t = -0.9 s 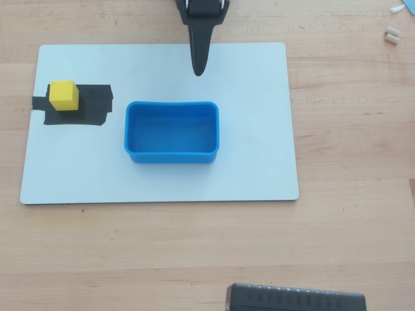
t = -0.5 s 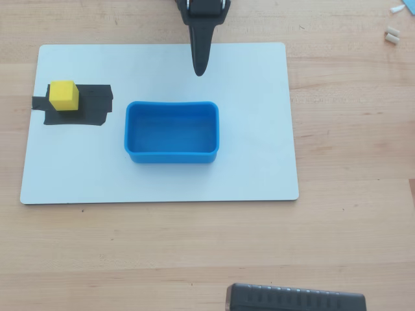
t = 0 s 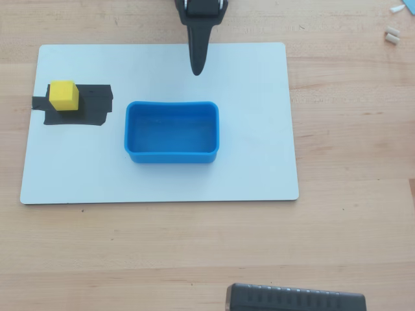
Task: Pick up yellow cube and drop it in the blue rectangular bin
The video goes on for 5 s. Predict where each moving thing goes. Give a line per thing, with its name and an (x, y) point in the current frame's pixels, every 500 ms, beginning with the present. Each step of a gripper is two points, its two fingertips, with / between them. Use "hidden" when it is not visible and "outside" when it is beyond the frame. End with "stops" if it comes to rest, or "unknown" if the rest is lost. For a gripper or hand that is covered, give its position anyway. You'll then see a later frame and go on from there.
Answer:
yellow cube: (64, 95) (64, 95) (64, 95) (64, 95) (64, 95) (64, 94) (64, 90) (86, 87) (141, 89) (169, 115) (185, 132)
gripper: (196, 75)/(196, 75) (176, 67)/(176, 67) (123, 61)/(123, 61) (76, 63)/(76, 63) (67, 79)/(67, 96) (67, 75)/(65, 105) (68, 80)/(66, 99) (82, 73)/(78, 93) (137, 78)/(136, 98) (168, 104)/(170, 122) (169, 101)/(171, 129)

